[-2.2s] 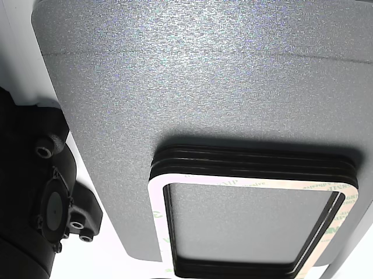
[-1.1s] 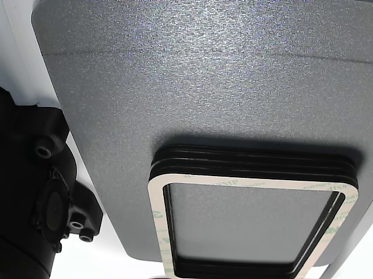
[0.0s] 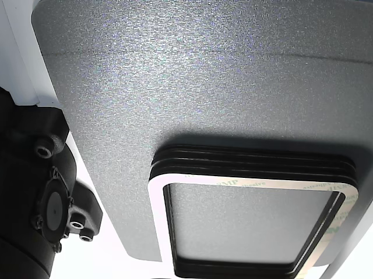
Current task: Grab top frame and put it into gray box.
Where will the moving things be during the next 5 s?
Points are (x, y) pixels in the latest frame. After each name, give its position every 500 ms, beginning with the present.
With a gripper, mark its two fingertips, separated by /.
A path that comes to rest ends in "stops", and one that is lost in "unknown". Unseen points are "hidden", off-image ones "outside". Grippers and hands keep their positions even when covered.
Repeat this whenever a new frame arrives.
black robot gripper: outside outside (307, 260)/(354, 261) (314, 245)/(352, 244) (318, 236)/(350, 235) (321, 230)/(347, 229) (322, 225)/(344, 225) (325, 223)/(343, 224) (333, 231)/(349, 232) outside outside

